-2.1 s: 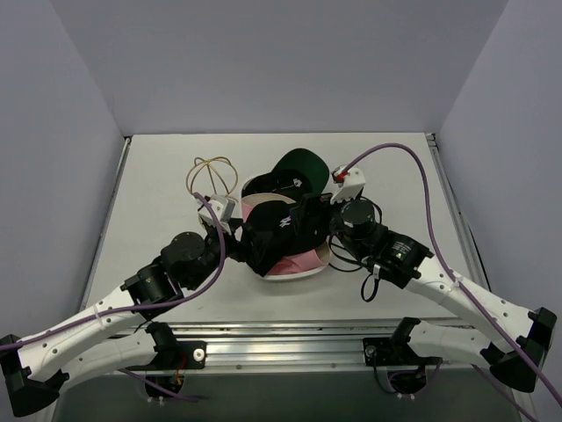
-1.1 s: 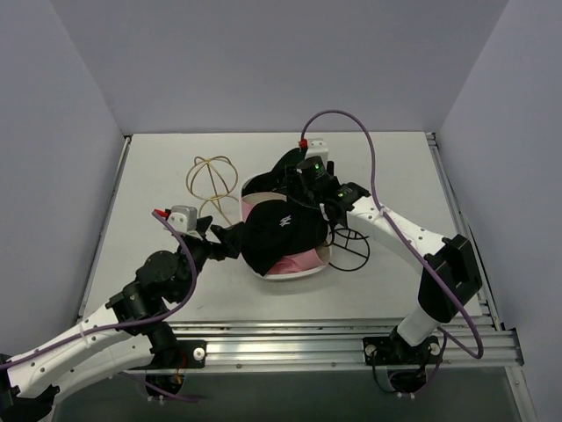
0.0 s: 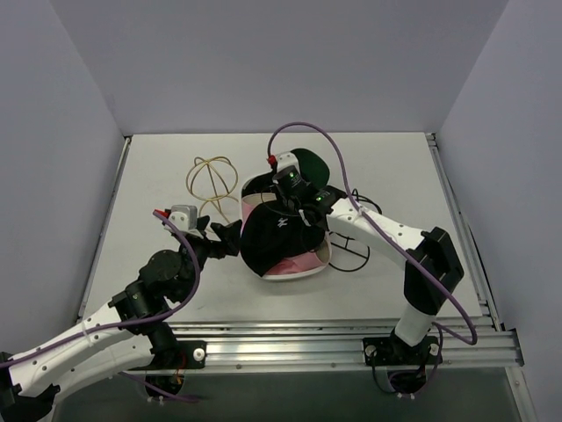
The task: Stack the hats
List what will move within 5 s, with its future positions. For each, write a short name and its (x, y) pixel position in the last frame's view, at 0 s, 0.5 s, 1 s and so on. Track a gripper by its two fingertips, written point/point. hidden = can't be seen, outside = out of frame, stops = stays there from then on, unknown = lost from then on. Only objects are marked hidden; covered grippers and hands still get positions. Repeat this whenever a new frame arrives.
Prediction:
black baseball cap: (280, 234) (299, 214) (337, 198) (364, 206) (366, 214) (366, 217) (365, 221) (364, 226) (362, 225) stops
robot's left gripper: (209, 215)/(241, 219) (211, 214)/(244, 217) (211, 214)/(244, 217) (213, 214)/(246, 218) (215, 215)/(247, 219) (218, 216)/(250, 220) (220, 217)/(252, 221) (220, 217)/(252, 222) (220, 217)/(252, 222) (222, 217)/(254, 223) (217, 216)/(250, 220)
robot's right gripper: (285, 205)/(285, 205) (299, 176)/(299, 176) (347, 161)/(347, 161) (385, 190)/(385, 190) (389, 203)/(389, 203) (395, 212)/(395, 212) (397, 217)/(397, 217) (392, 215)/(399, 218) (383, 195)/(394, 199) (332, 207)/(343, 207) (331, 203)/(340, 203)

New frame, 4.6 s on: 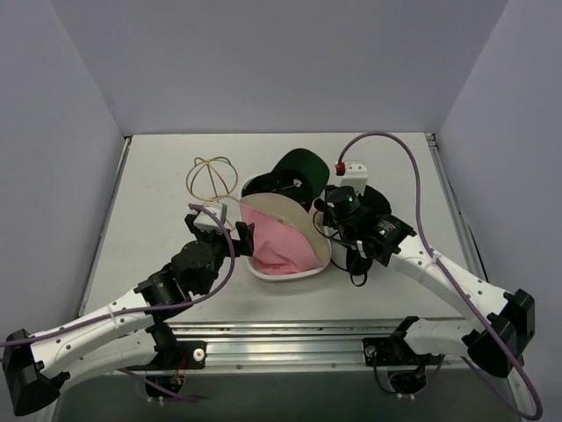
black baseball cap: (362, 225) (359, 222) (361, 220) (368, 219) (379, 216) (384, 214) stops
gold wire hat stand: (214, 193) (214, 193) (214, 193) (214, 193) (214, 193) (214, 193) (214, 193) (213, 193) (209, 199) (208, 207) (207, 215)
black wire hat stand: (357, 232) (355, 229) (356, 227) (360, 227) (368, 224) (372, 222) stops
robot's left gripper: (221, 217)/(253, 222) (217, 216)/(250, 220) (218, 216)/(251, 220) (224, 218)/(256, 224) (226, 218)/(258, 225) (200, 195)/(229, 190) (211, 194)/(233, 190) (219, 185)/(229, 182) (211, 194)/(213, 193) (205, 204)/(207, 204) (193, 214)/(214, 210)
robot's right gripper: (331, 207)/(342, 207) (331, 200)/(340, 200) (325, 188)/(335, 188) (323, 214)/(331, 213) (351, 222)/(360, 223) (325, 211)/(334, 210) (304, 211)/(312, 209) (297, 217)/(305, 214) (294, 219)/(302, 216) (290, 224)/(300, 220) (278, 237)/(292, 230)

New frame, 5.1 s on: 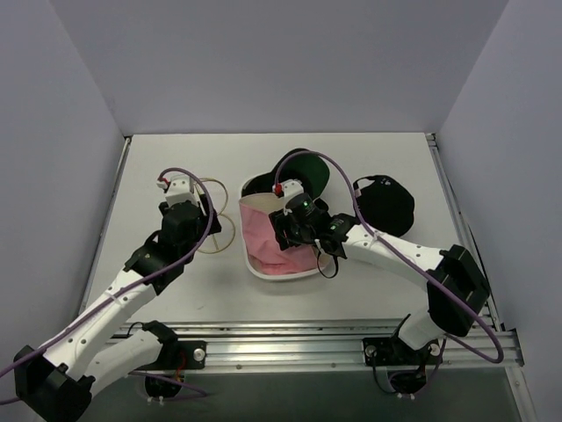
pink bucket hat: (282, 234) (282, 234) (282, 234) (278, 233) (276, 222) (275, 205) (275, 199) (254, 187) (226, 176) (204, 175) (185, 176)
robot's left gripper: (190, 215)/(215, 210) (192, 217)/(218, 213) (201, 216)/(226, 214) (203, 201)/(229, 199) (210, 210)/(233, 210) (231, 221)/(251, 223) (249, 219)/(264, 220) (242, 210)/(243, 210) (203, 184)/(204, 184) (175, 181)/(175, 181) (154, 181)/(154, 181)
robot's right gripper: (279, 236)/(293, 229) (289, 235)/(304, 228) (290, 241)/(303, 235) (279, 231)/(279, 231) (271, 202)/(271, 202) (276, 171)/(276, 171) (279, 169)/(279, 169) (278, 173)/(278, 173) (263, 162)/(263, 162) (239, 161)/(239, 161) (221, 160)/(221, 160)

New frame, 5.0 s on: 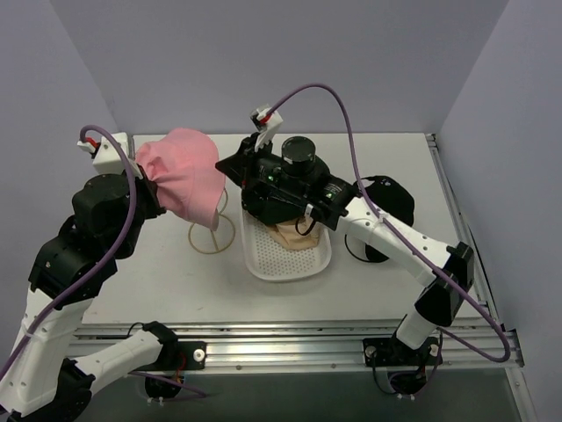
pink bucket hat: (184, 176) (171, 177) (171, 182) (158, 181) (174, 185) (204, 200) (222, 198) (212, 203) (201, 209) (196, 212) (196, 211)
robot's left gripper: (152, 181)/(153, 181) (138, 180)/(139, 180) (142, 178)/(143, 178) (137, 175)/(137, 175) (149, 182)/(150, 182) (192, 183)/(197, 184) (182, 173)/(199, 174) (179, 181)/(197, 179) (192, 187)/(209, 186) (200, 193)/(216, 192) (197, 207)/(213, 204)
robot's right gripper: (219, 161)/(219, 161) (204, 163)/(204, 163) (203, 166)/(203, 166) (196, 164)/(196, 164) (202, 168)/(202, 168) (230, 168)/(230, 168) (246, 172)/(246, 172) (236, 174)/(236, 174) (218, 185)/(218, 185) (218, 186)/(219, 186) (229, 164)/(238, 162)

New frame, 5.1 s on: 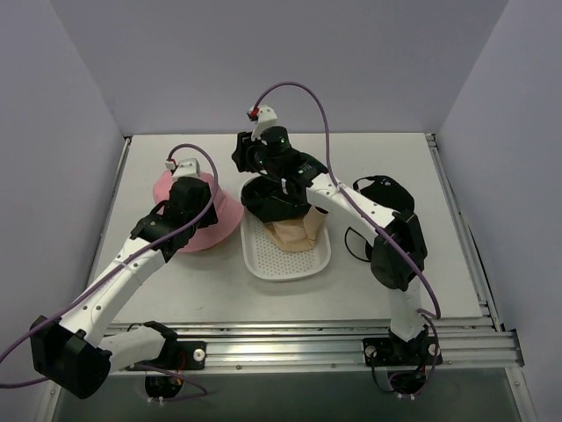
dark green cap: (286, 189) (286, 189) (286, 189) (286, 189) (286, 189) (285, 190) (284, 181) (277, 197) (278, 211) (269, 217) (250, 214)
robot's left gripper: (197, 211)/(213, 208) (195, 214)/(210, 210) (210, 214)/(231, 213) (235, 215)/(256, 218) (231, 214)/(252, 219) (222, 212)/(242, 217) (223, 211)/(242, 216) (229, 177)/(251, 186) (238, 189)/(256, 205) (259, 203)/(259, 203) (252, 190)/(252, 190)
robot's right gripper: (234, 155)/(243, 152) (265, 173)/(275, 170) (297, 201)/(308, 199) (306, 202)/(318, 200) (285, 192)/(295, 186) (278, 209)/(285, 203) (277, 188)/(277, 188) (273, 172)/(273, 172) (269, 185)/(269, 185) (271, 184)/(274, 181) (299, 183)/(313, 180)

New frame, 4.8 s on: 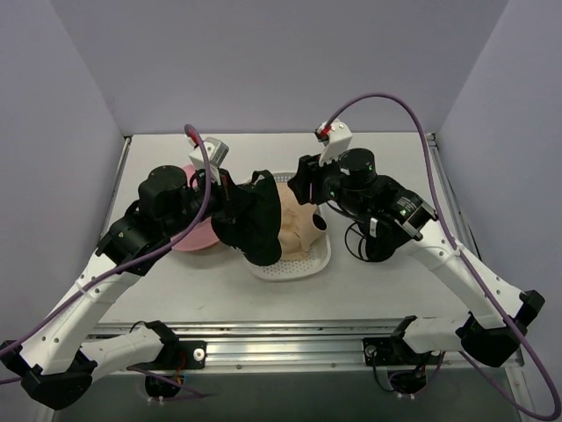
dark green cap: (249, 219) (250, 203) (254, 193) (254, 194) (255, 197) (256, 198) (276, 204) (292, 219) (291, 223) (260, 212) (267, 211)
robot's left gripper: (255, 194)/(255, 194) (250, 177)/(250, 177) (248, 173)/(248, 173) (252, 175)/(252, 175) (250, 176)/(250, 176) (253, 179)/(253, 179) (252, 181)/(252, 181) (264, 197)/(264, 197) (268, 202)/(268, 202) (261, 196)/(261, 196) (268, 194)/(268, 194)
robot's right gripper: (290, 180)/(303, 175) (294, 196)/(305, 193) (269, 212)/(279, 209) (271, 203)/(282, 203) (271, 205)/(281, 207) (276, 202)/(283, 204) (289, 200)/(289, 200) (317, 221)/(317, 221) (324, 224)/(324, 224) (335, 230)/(335, 230) (307, 236)/(319, 231)

